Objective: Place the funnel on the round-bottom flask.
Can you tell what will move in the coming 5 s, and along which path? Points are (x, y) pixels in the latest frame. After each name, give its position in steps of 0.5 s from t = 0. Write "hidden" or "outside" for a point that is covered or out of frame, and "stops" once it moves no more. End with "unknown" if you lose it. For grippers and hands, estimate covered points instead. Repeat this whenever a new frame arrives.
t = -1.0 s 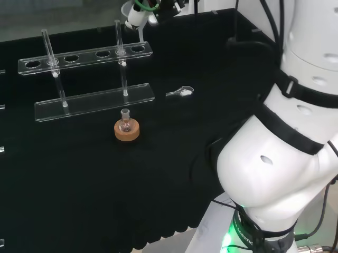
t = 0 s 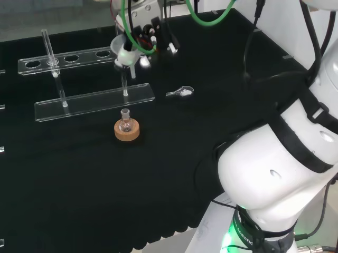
translucent plastic funnel: (126, 53) (119, 71) (116, 83) (118, 87) (122, 86) (128, 82) (130, 80) (119, 85) (116, 89) (116, 89) (117, 87)
robot's hand: (126, 51) (116, 71) (113, 83) (115, 88) (118, 86) (124, 84) (131, 78) (115, 85) (113, 88) (114, 90) (113, 82)

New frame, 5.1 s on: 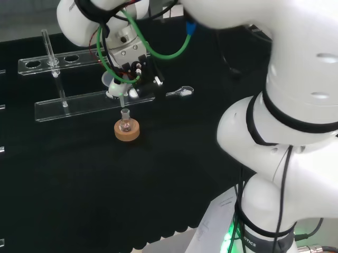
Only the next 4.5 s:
translucent plastic funnel: (117, 86) (121, 93) (117, 98) (118, 100) (119, 101) (120, 103) (121, 103) (121, 104) stops
robot's hand: (115, 85) (119, 91) (114, 96) (117, 99) (118, 100) (118, 101) (117, 101) (117, 101) (110, 100) (101, 83)

